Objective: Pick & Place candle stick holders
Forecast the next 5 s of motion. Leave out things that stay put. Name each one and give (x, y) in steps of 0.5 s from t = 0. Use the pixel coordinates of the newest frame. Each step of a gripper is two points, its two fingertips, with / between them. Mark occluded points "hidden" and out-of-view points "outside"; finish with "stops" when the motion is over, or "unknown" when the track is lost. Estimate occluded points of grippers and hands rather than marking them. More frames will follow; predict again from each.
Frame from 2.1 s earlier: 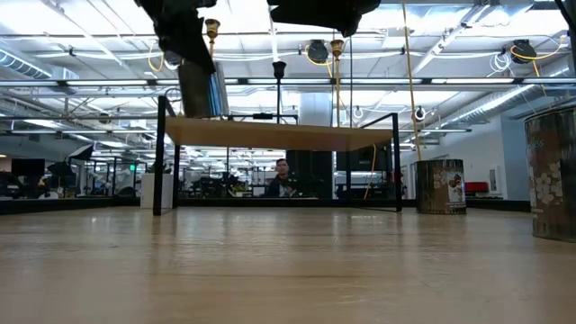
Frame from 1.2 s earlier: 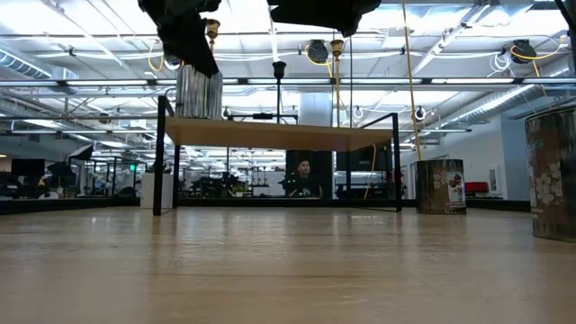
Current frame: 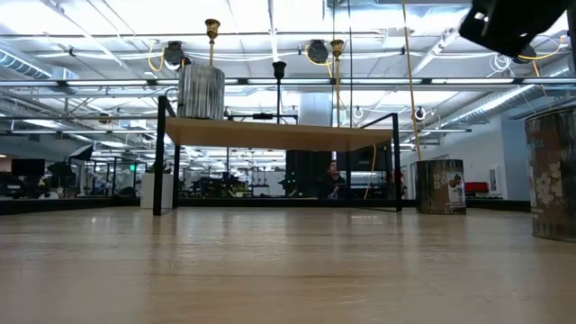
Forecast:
metal can with floral label: (571, 174) (571, 174) (567, 174) (547, 176) (501, 179) (483, 181) (446, 158) (372, 120) (312, 86) (298, 85) (299, 95)
robot's right gripper: outside/(492, 25) outside outside (566, 134)/(541, 141) (532, 161)/(516, 162) (503, 159)/(488, 157) (470, 141)/(469, 141) (376, 66)/(376, 66) (308, 40)/(308, 40) (301, 78)/(301, 78) (303, 71)/(303, 71)

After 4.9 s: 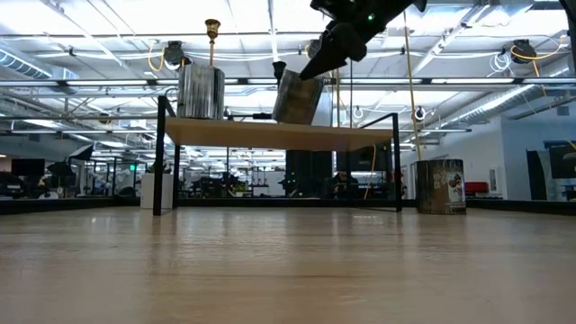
robot's right gripper: (302, 76)/(302, 76) (304, 64)/(304, 64) (304, 69)/(303, 69) (302, 71)/(302, 71) (297, 57)/(296, 57) (329, 65)/(328, 66) (321, 92)/(323, 91) (316, 79)/(318, 79) (300, 72)/(300, 74) (299, 83)/(300, 84) (334, 56)/(332, 59)

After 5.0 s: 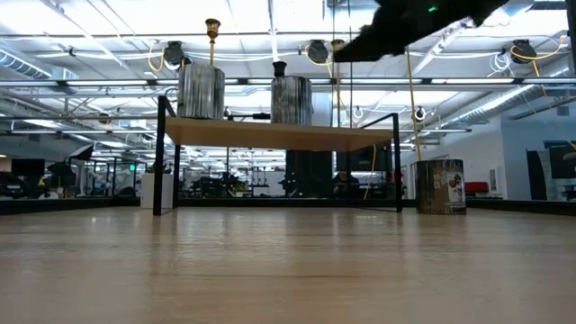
metal can with brown picture label: (440, 187) (440, 187) (440, 187) (444, 186) (429, 159) (371, 86) (354, 74) (358, 90) (363, 105) stops
robot's left gripper: outside outside (173, 3)/(172, 0) (168, 12)/(166, 7) (168, 12)/(166, 7) (168, 12)/(166, 6) (170, 10)/(168, 4) (170, 10)/(168, 4) (169, 10)/(168, 4) (169, 10)/(167, 4) (167, 7)/(164, 0)
robot's right gripper: (334, 56)/(332, 59) (413, 119)/(412, 117) (429, 152)/(430, 147) (439, 173)/(439, 170) (428, 164)/(428, 164) (367, 55)/(367, 55) (347, 57)/(347, 57) (346, 84)/(347, 84) (349, 87)/(351, 88) (343, 61)/(345, 63) (379, 95)/(381, 96)

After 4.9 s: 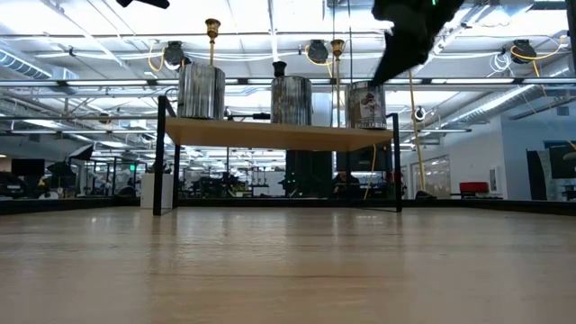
robot's left gripper: (167, 7)/(164, 0) (167, 7)/outside (167, 4)/outside outside (142, 19)/(136, 12) (137, 48)/(130, 42) (139, 76)/(131, 71) (131, 64)/(120, 60) (134, 75)/(124, 71) (137, 85)/(129, 81) (133, 98)/(123, 96)
robot's right gripper: (373, 82)/(375, 83) (369, 98)/(372, 99) (358, 77)/(359, 80) outside/(375, 2) (406, 16)/(399, 23) (443, 28)/(434, 35) (449, 48)/(440, 55) (452, 58)/(443, 64) (463, 57)/(453, 65) (460, 78)/(452, 85) (448, 93)/(443, 98)

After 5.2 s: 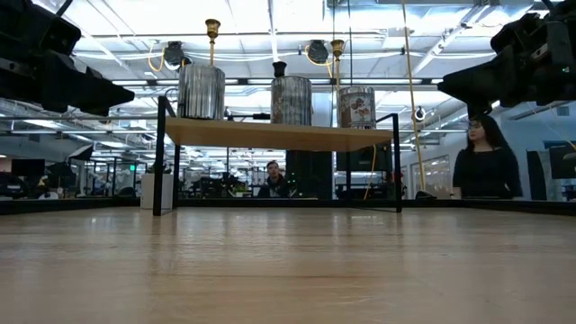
robot's right gripper: (447, 89)/(443, 94) (446, 73)/(441, 79) stops

